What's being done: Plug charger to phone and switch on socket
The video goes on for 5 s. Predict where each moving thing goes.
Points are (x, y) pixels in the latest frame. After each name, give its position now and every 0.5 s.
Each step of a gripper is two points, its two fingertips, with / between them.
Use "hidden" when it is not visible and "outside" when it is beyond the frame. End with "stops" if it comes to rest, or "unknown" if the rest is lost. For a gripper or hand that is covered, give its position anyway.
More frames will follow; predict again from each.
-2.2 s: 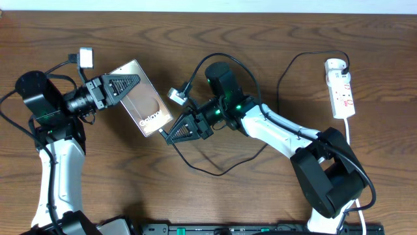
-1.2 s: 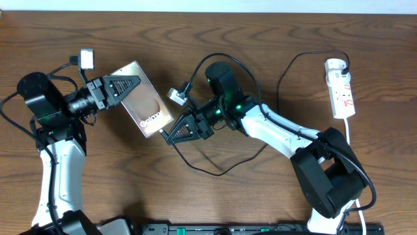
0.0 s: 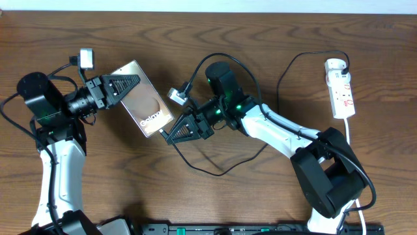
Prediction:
Galaxy smartphone: (141, 99) (141, 99) (141, 99) (141, 98) (139, 97) (139, 96) (140, 96) (143, 97) (143, 101) (135, 104) (138, 121)
robot's left gripper: (138, 79)/(138, 79) (138, 79)/(138, 79) (138, 79)/(138, 79) (138, 79)/(138, 79) (137, 77)/(137, 77) (136, 77)/(136, 77) (137, 77)/(137, 77) (142, 77)/(142, 77) (143, 82)/(143, 82) (128, 81)/(128, 81) (127, 90)/(127, 90)
robot's right gripper: (168, 141)/(168, 141) (168, 140)/(168, 140) (169, 139)/(169, 139) (168, 138)/(168, 138) (166, 135)/(166, 135) (166, 134)/(166, 134) (165, 134)/(165, 134) (166, 135)/(166, 135) (166, 133)/(161, 123) (183, 114)/(195, 115) (230, 117)/(257, 121)

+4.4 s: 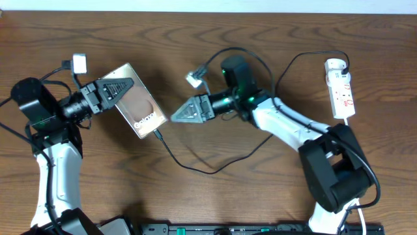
Galaxy smartphone: (135, 101) (137, 117) (140, 134) (142, 151) (142, 159) (142, 160) (144, 160) (146, 161) stops
black charging cable: (272, 135) (274, 140) (276, 145) (279, 149) (278, 151) (278, 151) (280, 151) (281, 151) stops
robot's left gripper: (131, 81)/(131, 81) (124, 84)/(124, 84) (136, 113)/(137, 113) (131, 141)/(131, 140) (129, 149)/(129, 148) (128, 151)/(130, 148) (128, 155)/(131, 150) (129, 163)/(134, 155) (127, 168)/(135, 153) (108, 154)/(123, 133) (101, 119)/(123, 106)
robot's right gripper: (175, 117)/(183, 117) (225, 119)/(250, 123) (237, 109)/(265, 111) (238, 108)/(266, 110) (237, 109)/(265, 111) (237, 109)/(265, 111) (236, 109)/(265, 111) (237, 109)/(265, 111) (237, 110)/(265, 112) (237, 110)/(265, 112) (251, 101)/(280, 105)

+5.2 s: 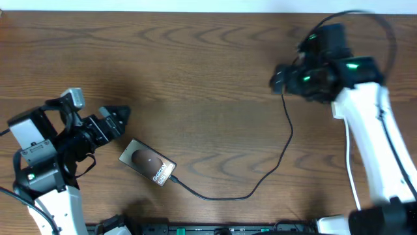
robot's left gripper: (108, 118)/(130, 108) (135, 99)/(160, 103) (137, 95)/(162, 101) (135, 95)/(160, 99) (132, 98)/(159, 100) (132, 98)/(158, 100) (131, 100)/(158, 101) stops
robot's right gripper: (273, 82)/(306, 88) (362, 62)/(400, 79) (357, 76)/(380, 89) (350, 73)/(372, 82) (338, 70)/(362, 77) (333, 77)/(357, 85) (329, 78)/(352, 85) (324, 78)/(347, 85) stops

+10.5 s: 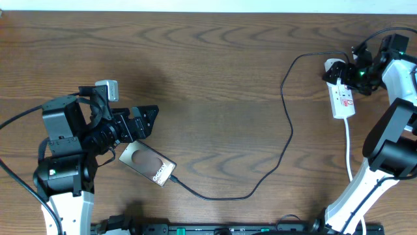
robot's left gripper: (131, 109)/(158, 108) (131, 109)/(158, 108) (131, 109)/(158, 108) (131, 109)/(158, 108) (131, 110)/(158, 108) (131, 110)/(158, 108) (131, 110)/(158, 108) (131, 110)/(158, 109) (131, 110)/(158, 109) (120, 147)/(152, 144) (104, 123)/(141, 127)
robot's right gripper: (324, 77)/(347, 86) (323, 77)/(347, 85) (323, 76)/(346, 84) (322, 76)/(345, 84) (322, 77)/(345, 85) (322, 77)/(345, 88) (354, 68)/(383, 86) (367, 71)/(396, 95) stops

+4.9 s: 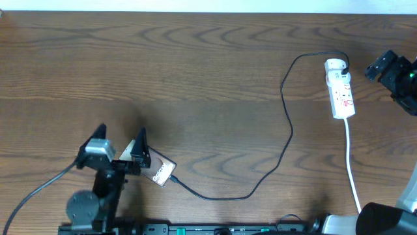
robot's left gripper: (107, 124)/(144, 128) (105, 131)/(139, 129) (105, 136)/(138, 132) stops
robot's right gripper: (367, 71)/(396, 96) (367, 71)/(396, 96) (367, 71)/(396, 96) (367, 70)/(396, 96) (371, 66)/(401, 90) (337, 68)/(376, 73) (328, 114)/(365, 119) (312, 131)/(345, 137) stops

